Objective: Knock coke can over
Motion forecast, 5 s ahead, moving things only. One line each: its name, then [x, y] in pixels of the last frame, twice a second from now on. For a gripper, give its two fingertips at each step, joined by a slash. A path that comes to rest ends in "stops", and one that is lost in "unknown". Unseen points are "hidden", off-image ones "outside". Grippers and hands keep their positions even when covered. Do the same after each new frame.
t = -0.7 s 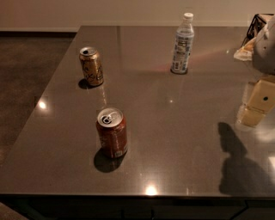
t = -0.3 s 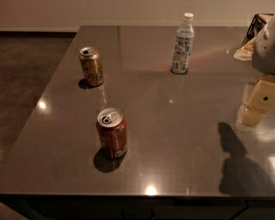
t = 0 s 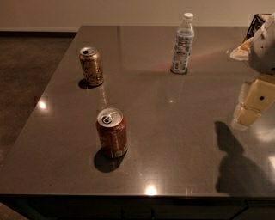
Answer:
red coke can: [113, 133] [113, 133] [113, 133] [113, 133] [113, 133] [113, 133] [113, 133] [111, 133] [122, 123] [144, 111] [163, 107]
robot gripper: [238, 127]/[231, 56] [212, 142]/[204, 70] [186, 152]/[180, 79] [161, 159]/[156, 85] [135, 165]/[132, 92] [121, 165]/[120, 98] [106, 165]/[107, 104] [99, 150]/[104, 113] [110, 137]/[114, 102] [132, 123]/[134, 90] [153, 119]/[153, 88]

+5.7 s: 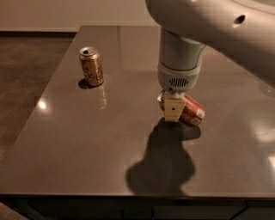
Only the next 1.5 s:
red coke can: [181, 107] [180, 111] [179, 115] [178, 117]
robot gripper: [171, 120]/[171, 89] [173, 129]/[172, 89] [174, 138]/[173, 88] [175, 144]/[173, 88]

